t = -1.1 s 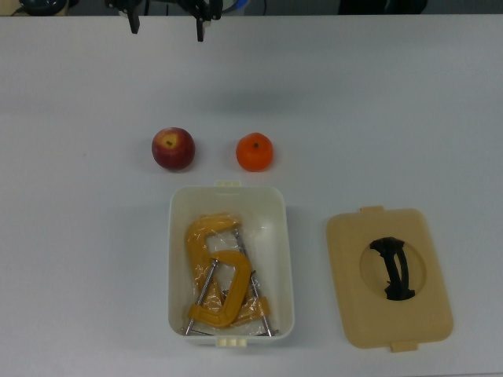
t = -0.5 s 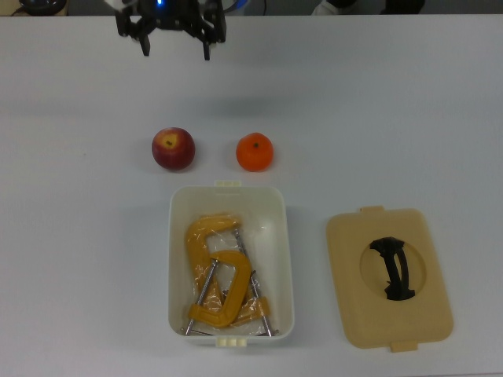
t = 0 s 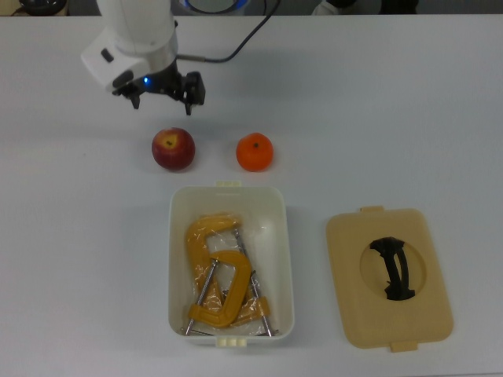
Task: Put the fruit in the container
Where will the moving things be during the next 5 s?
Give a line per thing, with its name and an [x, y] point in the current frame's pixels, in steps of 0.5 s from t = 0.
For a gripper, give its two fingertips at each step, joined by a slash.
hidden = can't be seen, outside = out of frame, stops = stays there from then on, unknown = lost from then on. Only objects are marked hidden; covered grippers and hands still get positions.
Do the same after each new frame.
red apple: [173, 149] [168, 152] [164, 146] [175, 113] [172, 115] [170, 116] [160, 119] [170, 171] [202, 233] [207, 234] [207, 234]
gripper: [140, 104]/[188, 109] [138, 135]/[182, 140] [141, 140]/[185, 146] [148, 152]/[180, 156] [145, 128]/[187, 133] [146, 115]/[189, 119] [144, 117]/[182, 121] [146, 160]/[195, 163] [163, 184]/[219, 189] [215, 144]/[262, 134] [233, 149]/[274, 136]

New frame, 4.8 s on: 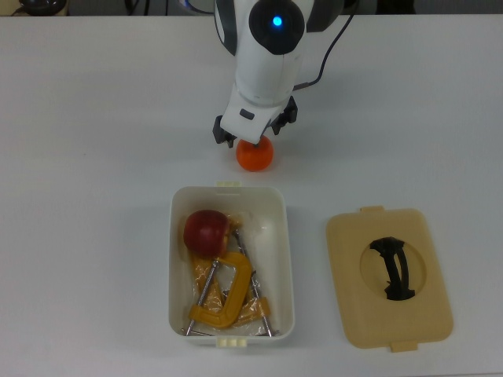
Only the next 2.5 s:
orange: [255, 152] [255, 152] [236, 146] [216, 169] [254, 233] [260, 243]
gripper: [232, 144]/[274, 132] [236, 160]/[275, 149] [217, 154]/[257, 147] [189, 173]/[237, 175] [186, 177]/[243, 181] [158, 78]/[216, 88]

